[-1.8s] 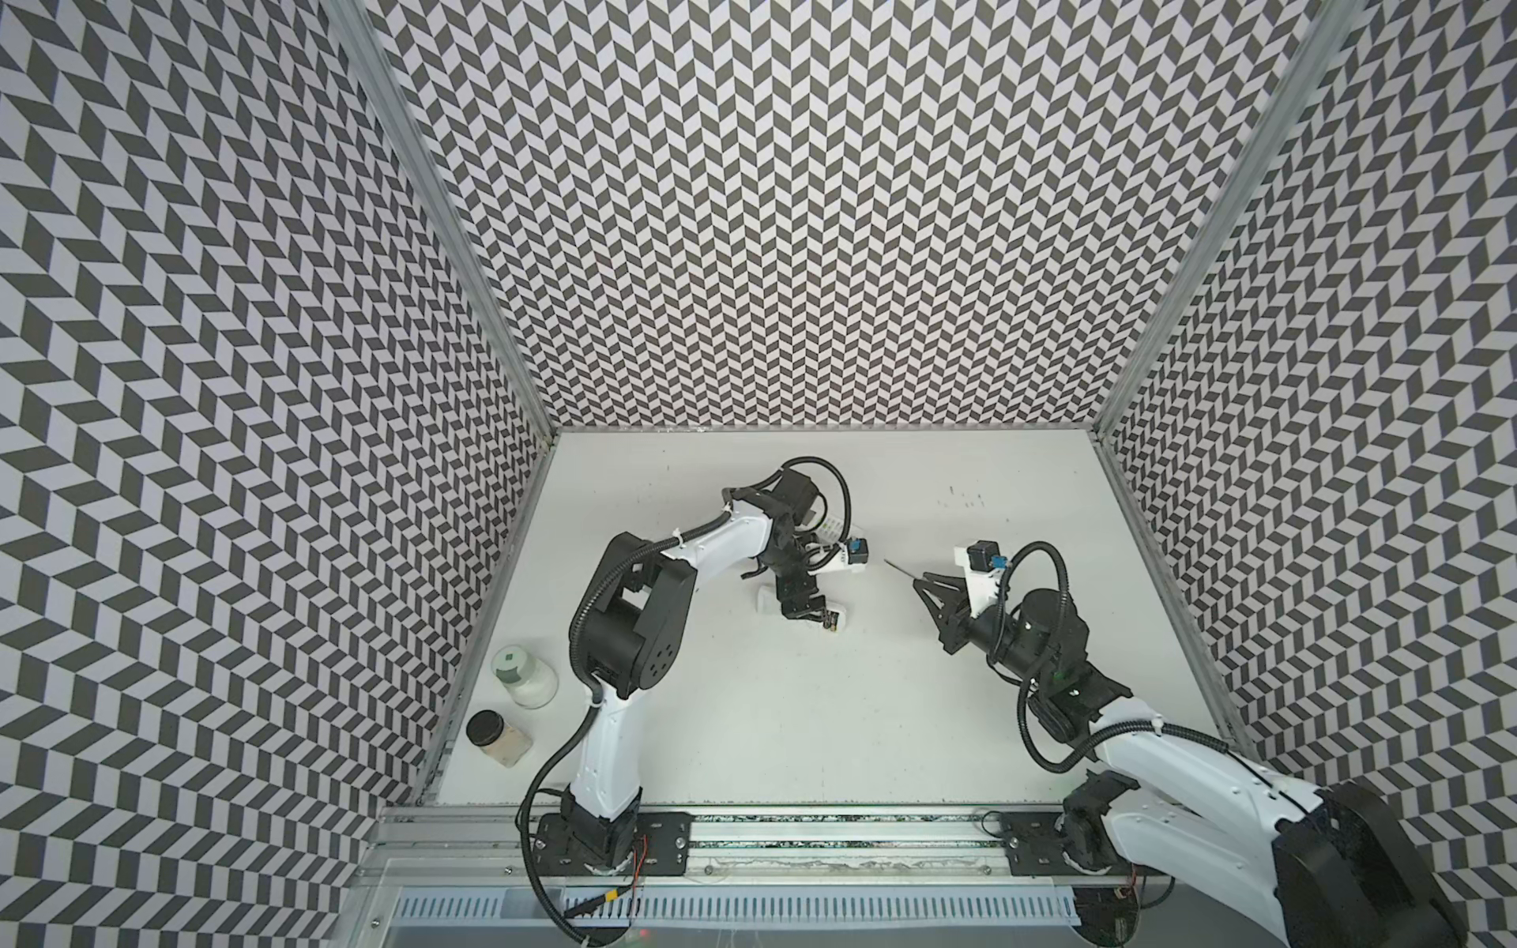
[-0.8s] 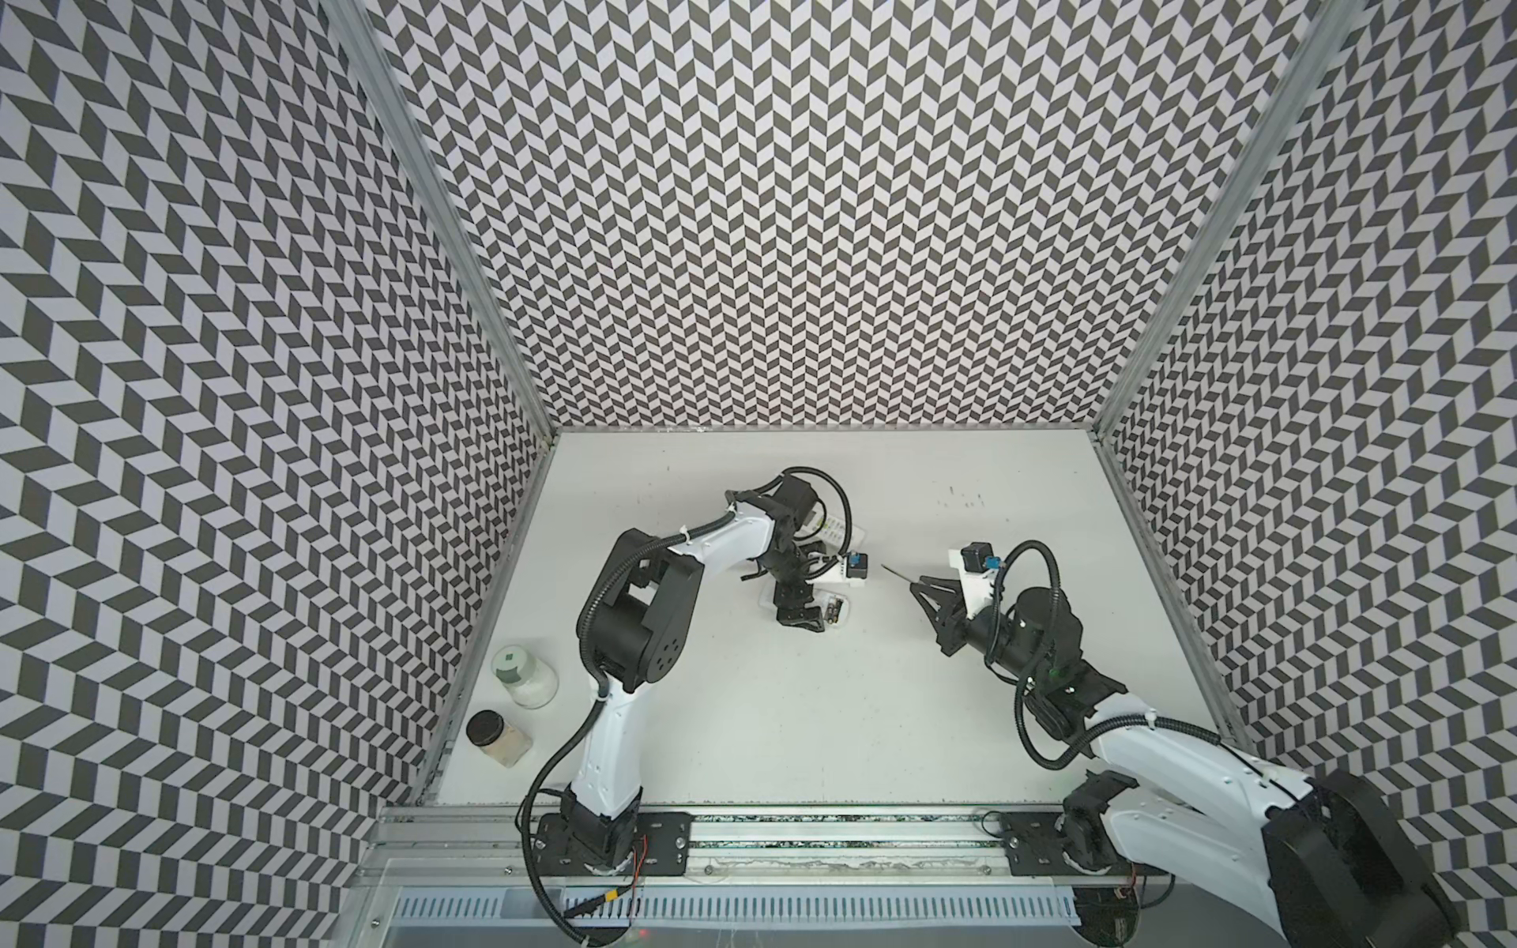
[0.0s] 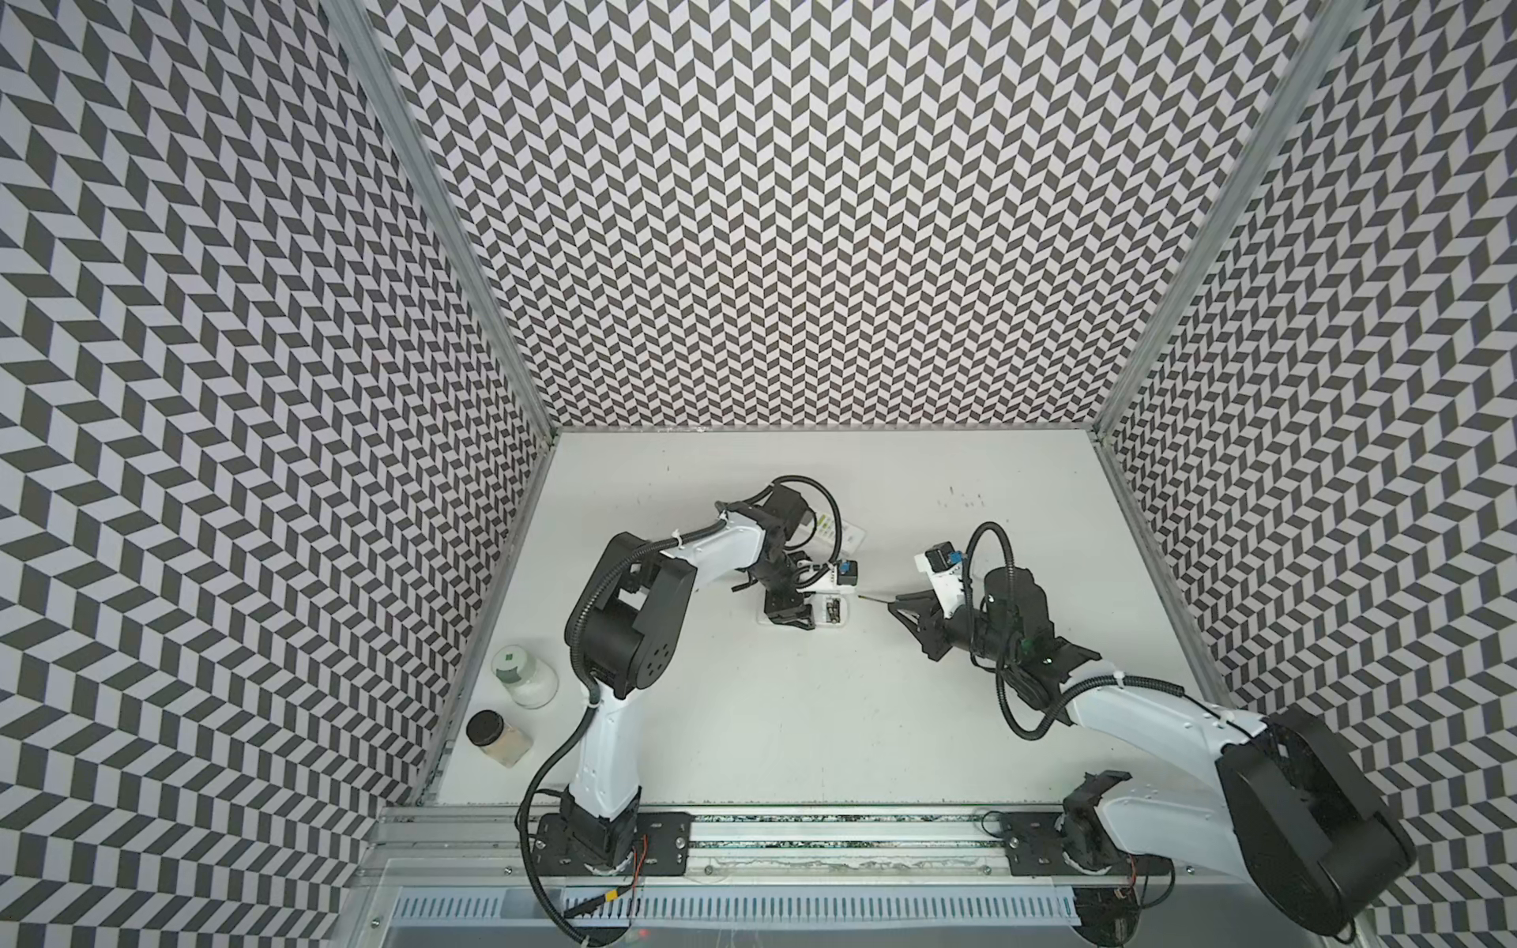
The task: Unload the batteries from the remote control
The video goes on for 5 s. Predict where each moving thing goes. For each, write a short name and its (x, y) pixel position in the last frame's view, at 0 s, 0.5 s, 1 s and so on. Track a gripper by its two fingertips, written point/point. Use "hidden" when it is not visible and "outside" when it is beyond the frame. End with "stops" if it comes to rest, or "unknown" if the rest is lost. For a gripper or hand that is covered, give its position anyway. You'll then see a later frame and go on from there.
clear-handled screwdriver: (896, 607) (881, 620) (877, 623) (882, 612) (911, 582) (947, 549) (940, 543) (907, 569) (874, 626) (877, 636) (865, 612)
black battery: (832, 609) (835, 612) (837, 615) (858, 598) (886, 572) (900, 551) (896, 556) (894, 559) (894, 559) (894, 559) hidden
robot's left gripper: (812, 599)/(811, 629) (815, 605)/(815, 633) (817, 605)/(818, 634) (818, 605)/(819, 634) (818, 605)/(819, 634) (818, 604)/(820, 634) (817, 602)/(821, 637) (797, 527)/(809, 574) (770, 527)/(782, 574) (771, 548)/(782, 596) (776, 584)/(786, 637)
robot's right gripper: (889, 606)/(895, 602) (868, 635)/(873, 630) (862, 626)/(868, 622) (873, 614)/(879, 611) (900, 587)/(908, 584) (937, 542)/(945, 542) (925, 546)/(933, 546) (899, 548)/(906, 546) (865, 636)/(870, 631) (871, 647)/(877, 642) (863, 605)/(870, 601)

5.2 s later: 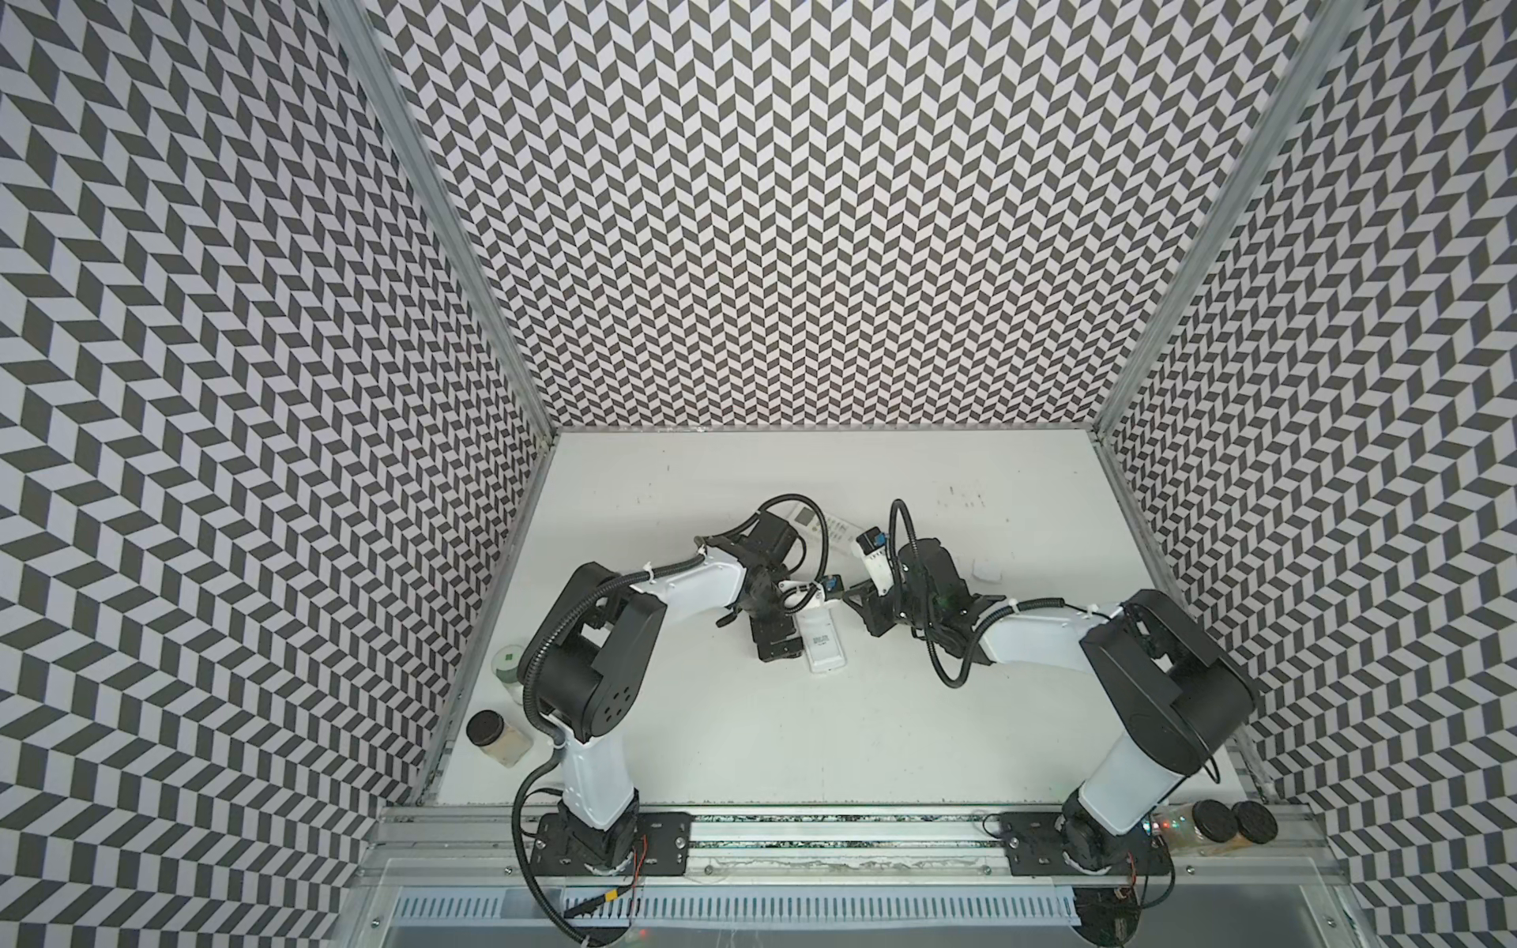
clear-handled screwdriver: (851, 600) (817, 606) (842, 617) (847, 616) (836, 616) (827, 623) stops
black battery: (811, 602) (788, 621) (783, 623) stops
robot's left gripper: (785, 600)/(796, 653) (761, 574)/(768, 629) (781, 592)/(775, 646) (785, 600)/(779, 648) (787, 608)/(785, 643) stops
robot's right gripper: (842, 597)/(848, 592) (797, 606)/(802, 600) (833, 603)/(838, 597) (849, 630)/(853, 622) (822, 614)/(826, 607) (822, 624)/(826, 621) stops

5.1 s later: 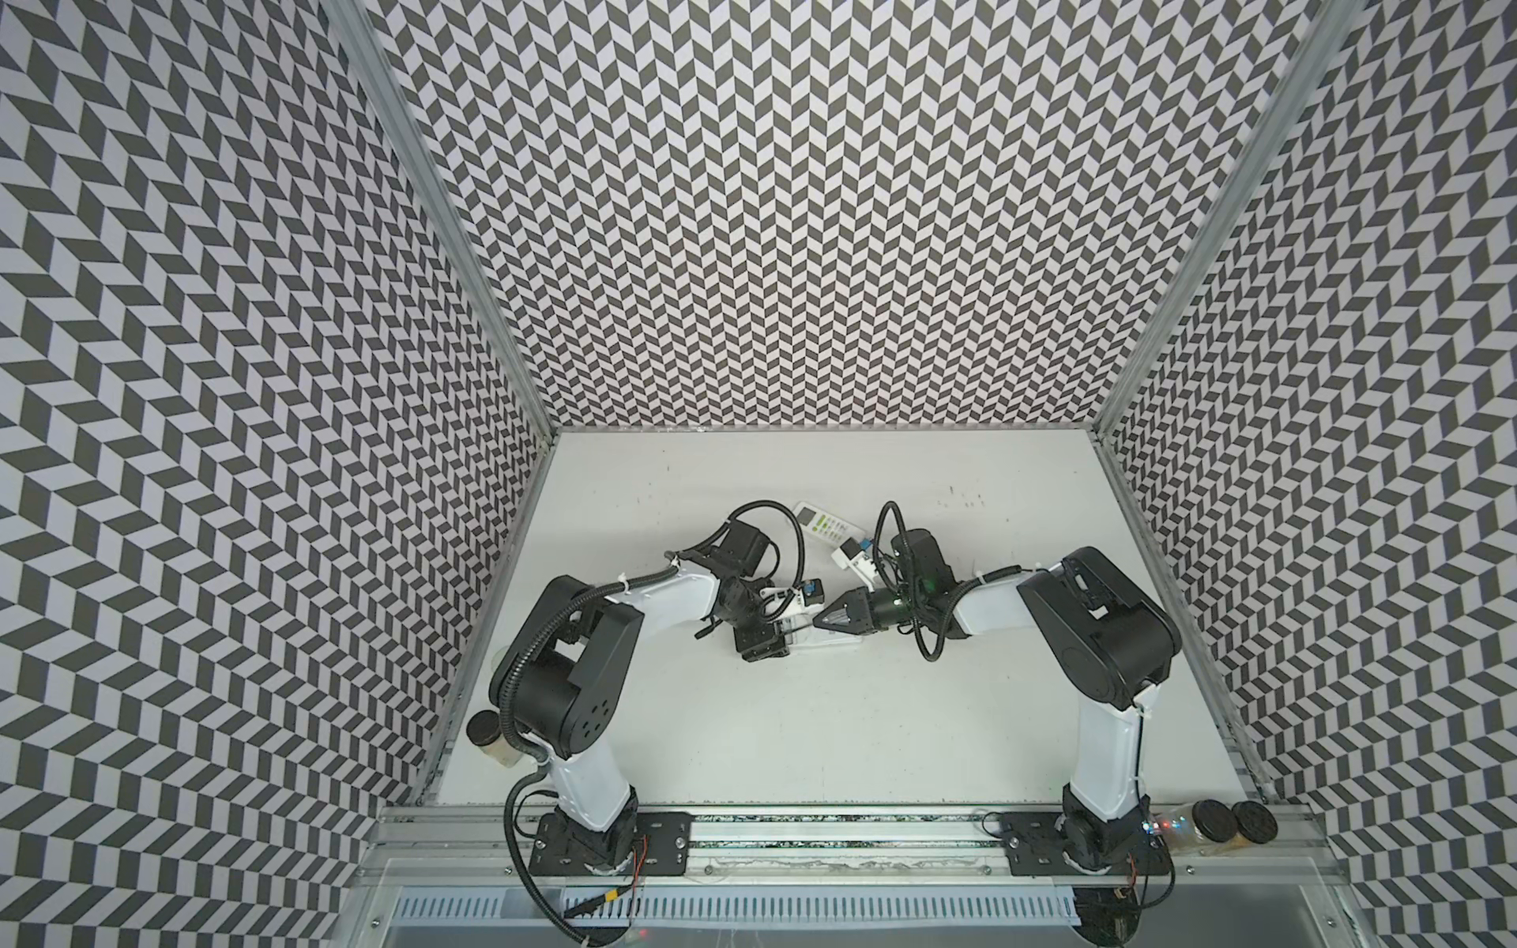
clear-handled screwdriver: (820, 621) (820, 621) (820, 621) (819, 619) (815, 616) (812, 616) (833, 602) (870, 578) (907, 577) (943, 576) (992, 589)
black battery: (780, 633) (780, 633) (780, 633) (780, 632) (775, 629) (762, 629) (754, 631) (751, 633) (786, 608) (820, 583) (861, 588)
robot's left gripper: (778, 616)/(785, 653) (776, 579)/(784, 622) (774, 585)/(773, 628) (770, 590)/(765, 634) (770, 592)/(766, 635) (765, 597)/(762, 640) (746, 610)/(745, 649) (746, 620)/(746, 638) (747, 614)/(747, 622) (813, 568)/(813, 572) (873, 584)/(872, 592)
robot's right gripper: (816, 621)/(819, 621) (816, 621)/(819, 621) (816, 620)/(819, 621) (815, 617)/(818, 617) (813, 617)/(816, 617) (806, 616)/(809, 616) (829, 599)/(832, 599) (867, 577)/(871, 577) (907, 561)/(912, 560) (940, 571)/(946, 570) (993, 586)/(1000, 587)

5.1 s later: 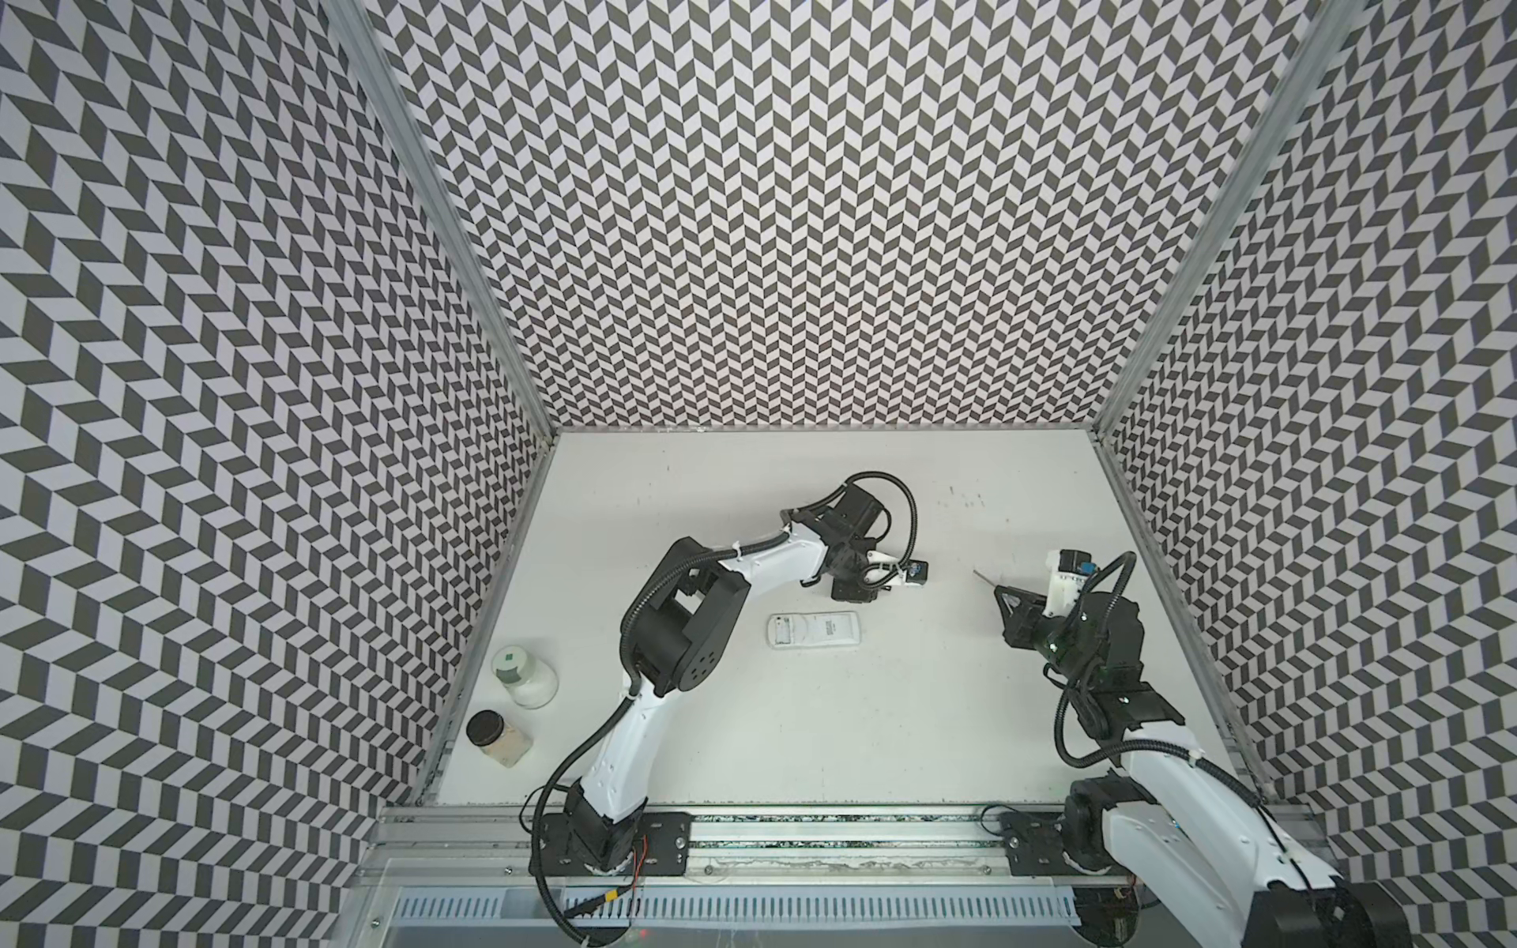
white remote with open battery compartment: (813, 630) (813, 630) (813, 630) (813, 630) (813, 630) (813, 630) (813, 630) (813, 630) (809, 642) (769, 614) (719, 596)
clear-handled screwdriver: (1003, 592) (1003, 590) (992, 596) (986, 601) (963, 616) (916, 625) (898, 621) stops
robot's left gripper: (878, 580)/(877, 587) (883, 566)/(882, 581) (879, 555)/(879, 580) (846, 557)/(865, 599) (821, 575)/(848, 626) (805, 587)/(827, 640) (793, 601)/(812, 654) (799, 614)/(810, 652) (790, 628)/(797, 658) (726, 587)/(741, 612) (656, 568)/(700, 601)
robot's right gripper: (997, 589)/(1005, 590) (1000, 588)/(1007, 589) (985, 591)/(992, 593) (982, 589)/(988, 592) (976, 601)/(988, 607) (980, 581)/(1000, 588) (982, 561)/(1028, 574) (983, 561)/(1027, 573) (972, 555)/(1010, 565) (876, 519)/(914, 515) (820, 528)/(861, 513)

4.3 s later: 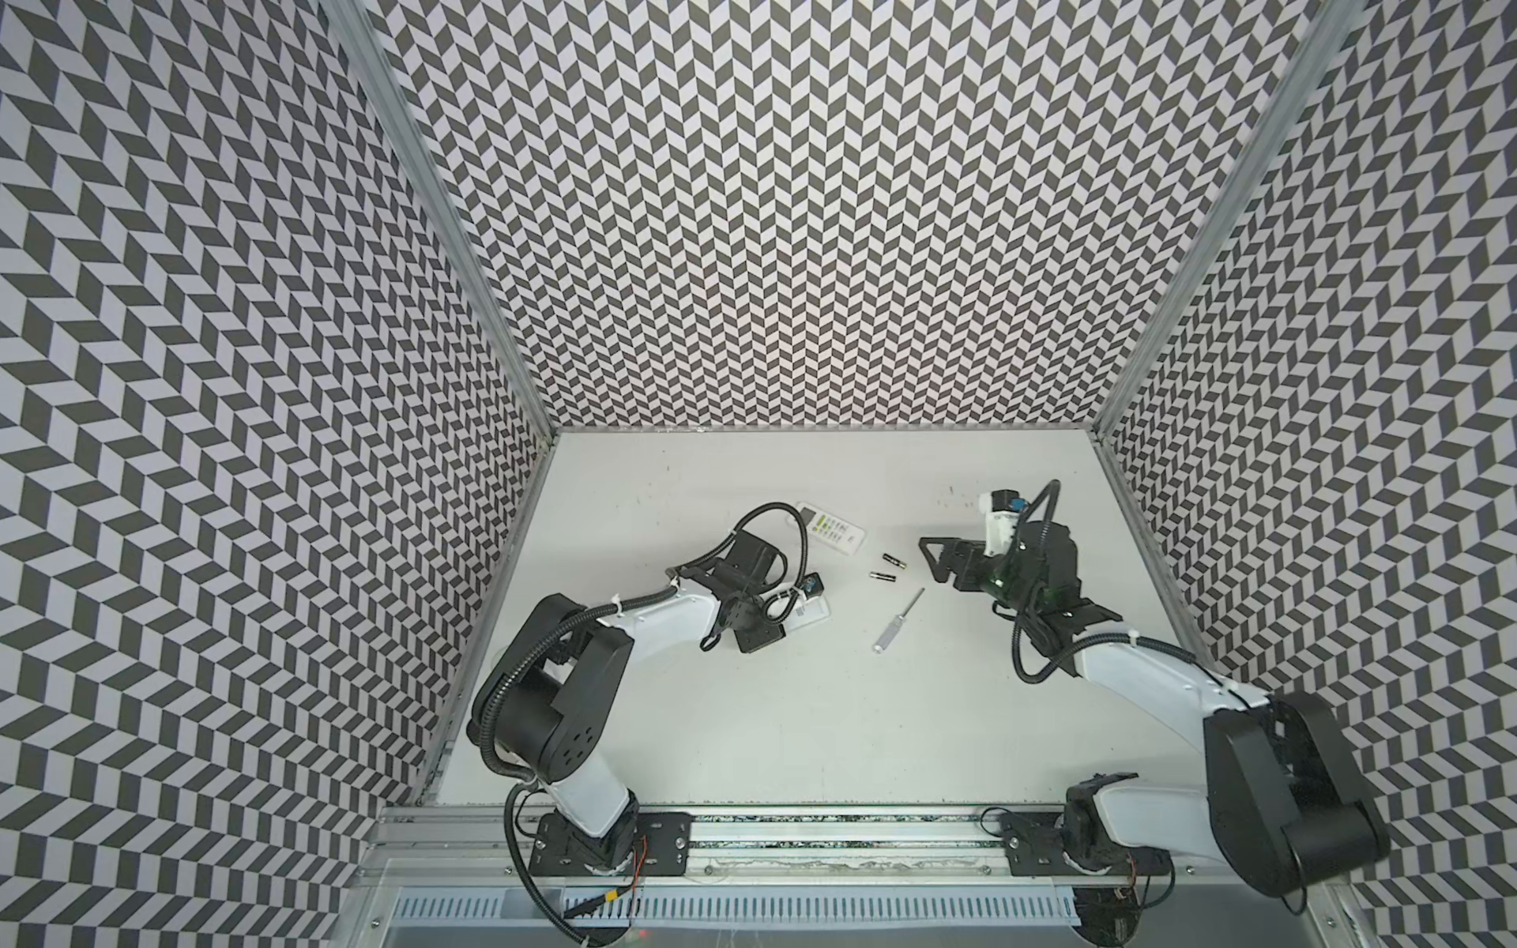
white remote with open battery compartment: (789, 621) (739, 603) (689, 585) stops
robot's left gripper: (763, 604)/(774, 633) (662, 579)/(689, 600) (654, 549)/(700, 581) (662, 529)/(710, 557) (665, 529)/(712, 557) (675, 494)/(718, 527) (701, 360)/(739, 411) (762, 377)/(756, 446) (778, 443)/(757, 497) (784, 475)/(765, 525) (796, 506)/(781, 539)
robot's right gripper: (921, 541)/(958, 544) (831, 513)/(871, 502) (819, 523)/(858, 505) (806, 530)/(840, 506) (807, 531)/(829, 513) (804, 533)/(824, 516) (804, 528)/(822, 508) (829, 544)/(842, 523) (836, 544)/(840, 519) (813, 536)/(814, 513) (796, 539)/(796, 518)

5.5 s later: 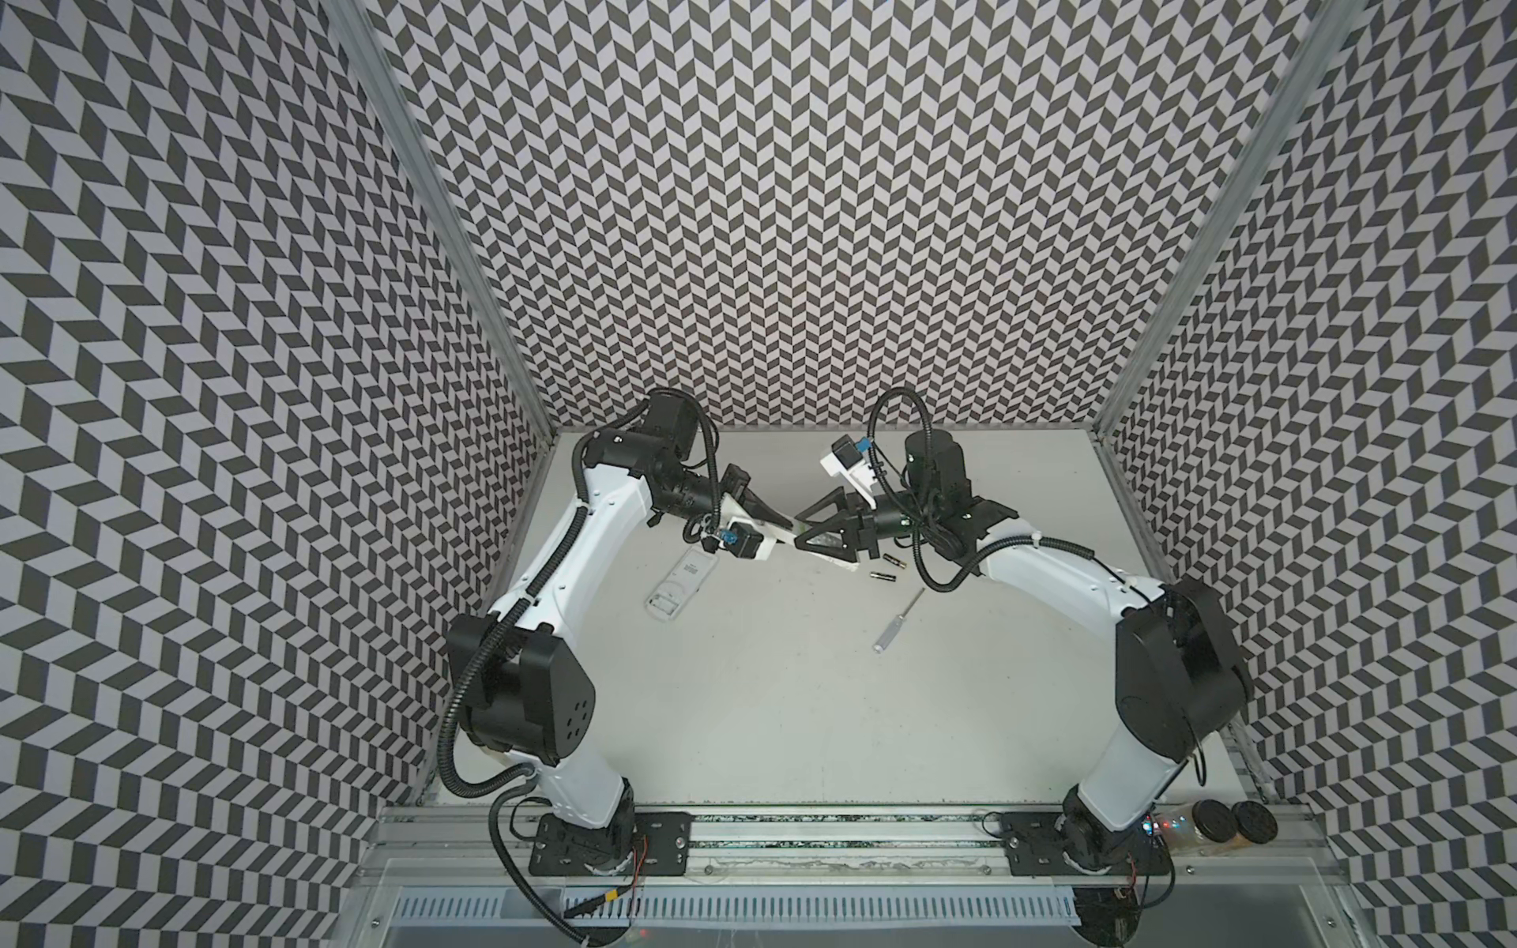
white remote with display and green buttons: (811, 545) (802, 563) (798, 558) (795, 551) (791, 546) (787, 550) (786, 553) (789, 559) (787, 559) (778, 557) (773, 555)
small white battery cover: hidden hidden hidden hidden (826, 541) (821, 545) (819, 549) (822, 554) (823, 555) (825, 601) (834, 622)
robot's left gripper: (790, 525)/(785, 535) (783, 541)/(779, 550) (771, 569)/(766, 578) (780, 559)/(781, 565) (770, 544)/(774, 546) (766, 549)/(770, 551) stops
robot's right gripper: (795, 541)/(795, 522) (832, 543)/(837, 515) (903, 533)/(936, 492) (920, 527)/(959, 504) (862, 556)/(891, 537) (834, 563)/(854, 551) (815, 559)/(830, 550) (811, 554)/(821, 548) (816, 556)/(823, 552) stops

